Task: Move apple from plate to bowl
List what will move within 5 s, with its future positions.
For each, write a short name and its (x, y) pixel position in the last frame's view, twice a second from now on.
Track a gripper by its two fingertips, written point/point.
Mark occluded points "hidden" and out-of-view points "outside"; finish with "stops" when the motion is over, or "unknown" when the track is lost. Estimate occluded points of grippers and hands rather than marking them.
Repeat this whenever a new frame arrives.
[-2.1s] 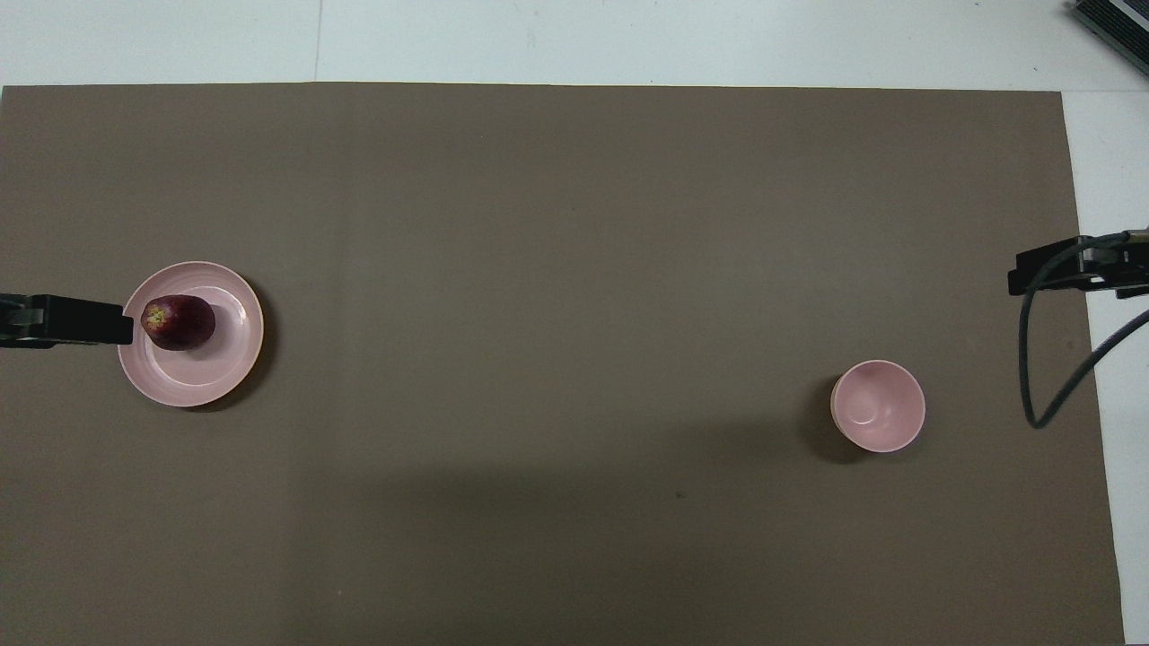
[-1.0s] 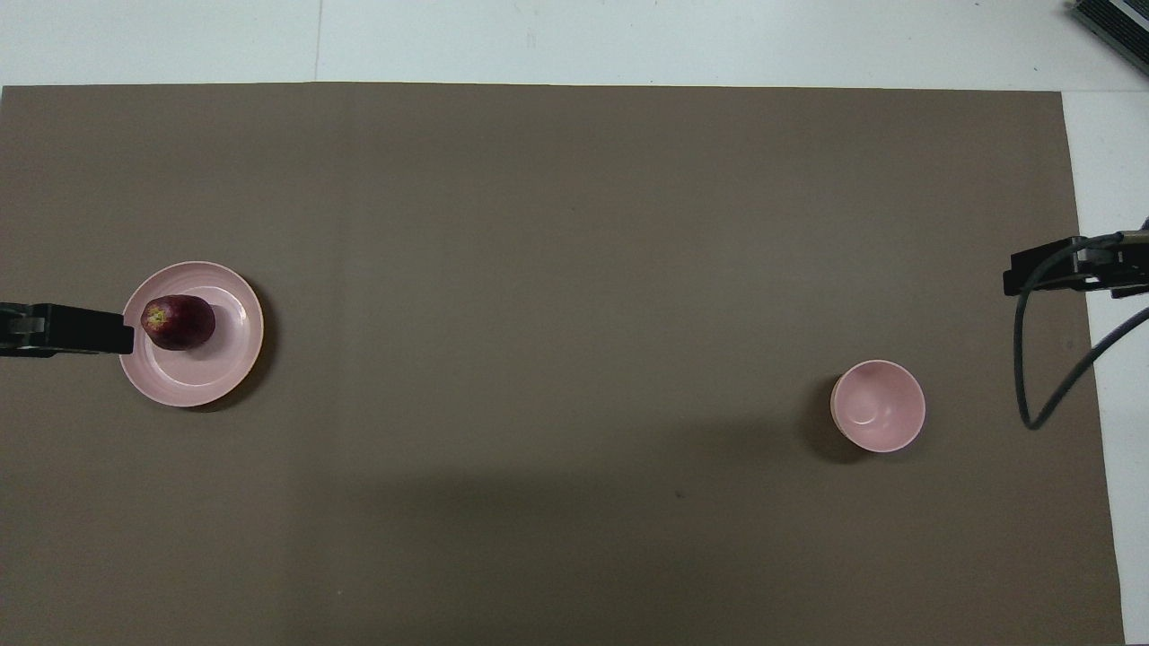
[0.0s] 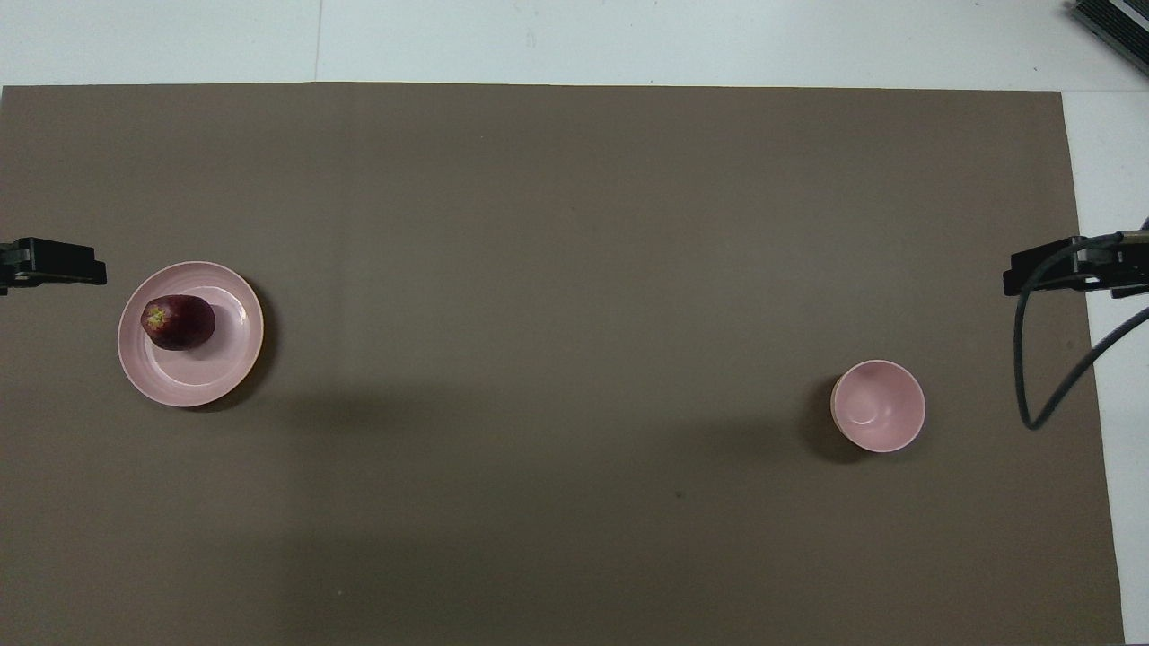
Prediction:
dark red apple: (178, 321) (178, 321) (175, 323) (171, 324) (171, 325) (175, 326) (179, 321) (184, 305) (244, 322) (337, 355) (414, 362)
robot's left gripper: (91, 269)/outside (137, 256)/(57, 268) (179, 290)/(108, 301) (177, 303)/(109, 312) (197, 317)/(130, 325) (193, 322)/(140, 329) (198, 318)/(152, 324) (181, 290)/(131, 297) (255, 315)/(211, 326) (362, 349)/(322, 356) (437, 376)/(394, 376)
robot's right gripper: (1109, 287)/(1011, 284) (1109, 287)/(1011, 284) (1109, 287)/(1011, 284) (1109, 287)/(1011, 284) (1109, 287)/(1011, 284) (1109, 287)/(1011, 284) (1085, 285)/(990, 283) (972, 317)/(892, 319) (826, 348)/(769, 327) (684, 333)/(646, 273) (599, 353)/(576, 272)

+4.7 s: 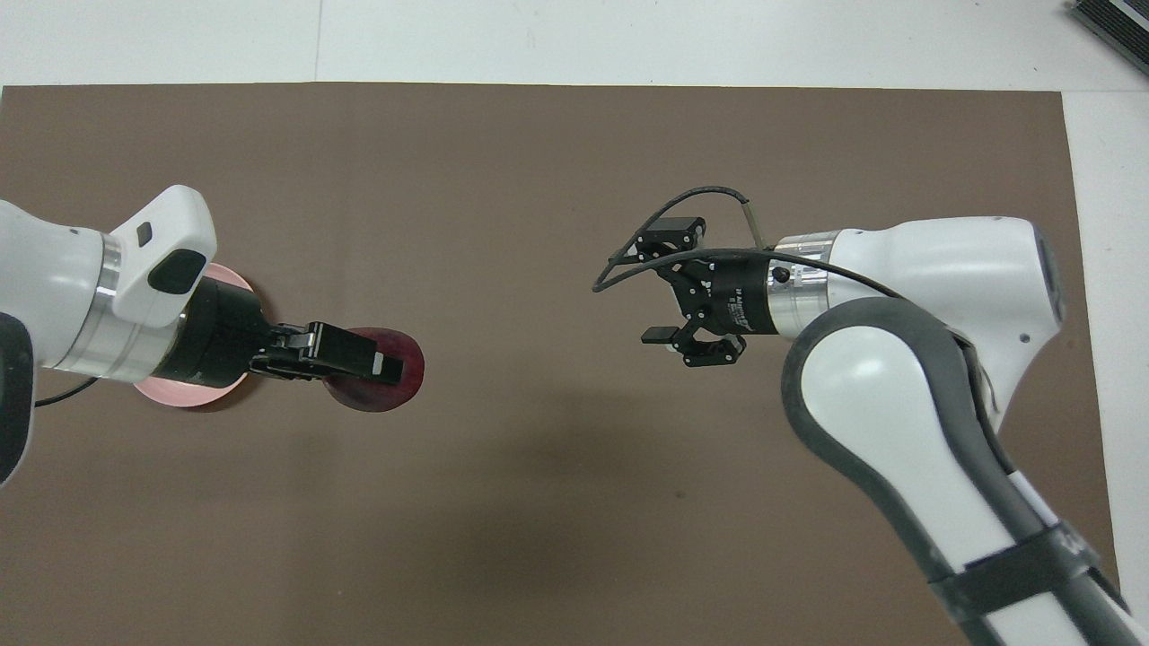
dark red apple: (373, 368) (439, 359) (490, 354) (509, 359) (541, 354) (580, 344) (720, 343) (847, 354) (909, 380) (880, 397) (869, 400)
robot's left gripper: (397, 368)/(355, 371) (461, 364)/(418, 365) (516, 350)/(471, 353) (537, 360)/(492, 365) (542, 361)/(490, 373) (456, 342)/(374, 358) (272, 294)/(171, 299) (153, 316)/(44, 297) (147, 303)/(35, 297) (179, 320)/(70, 312) (188, 299)/(78, 291)
robot's right gripper: (642, 334)/(613, 262) (585, 366)/(562, 285) (543, 393)/(524, 306) (515, 401)/(498, 326) (517, 398)/(502, 331) (586, 377)/(569, 316) (743, 367)/(709, 317) (887, 350)/(833, 329) (933, 383)/(882, 370) (893, 404)/(846, 392) (926, 384)/(860, 368)

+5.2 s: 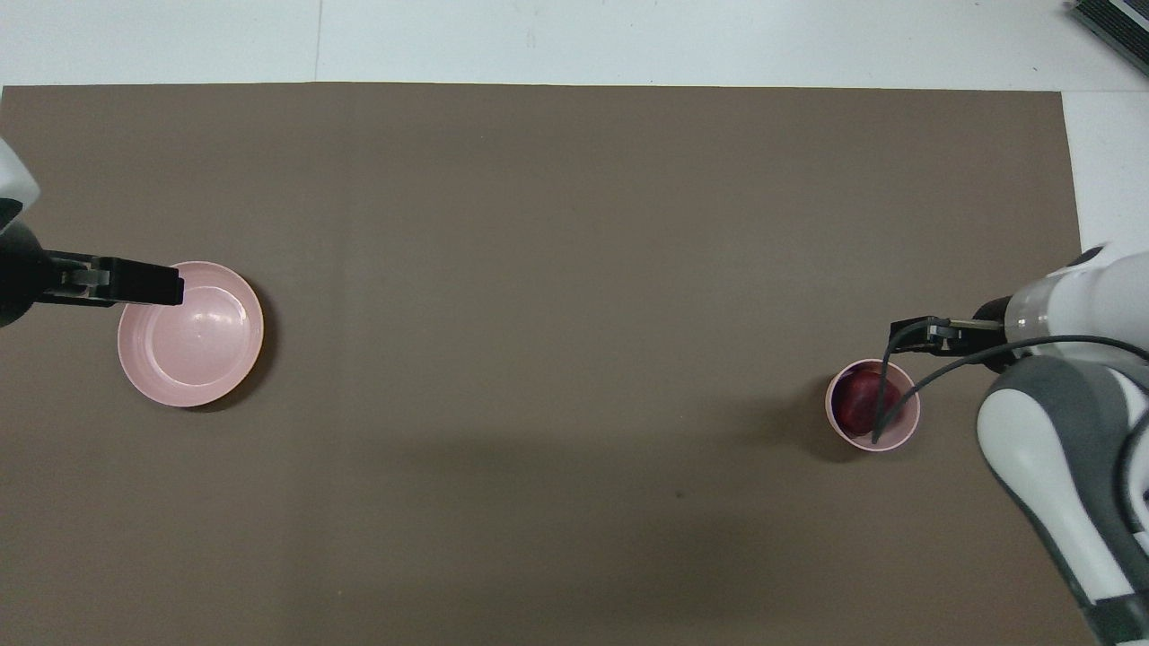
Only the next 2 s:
robot's left gripper: (174, 285)/(64, 279) (145, 277)/(32, 275) (143, 303)/(30, 301) stops
robot's right gripper: (964, 357)/(891, 346) (1098, 312)/(1003, 304) (1081, 305)/(980, 304) (1091, 295)/(989, 293) (1091, 310)/(989, 307)

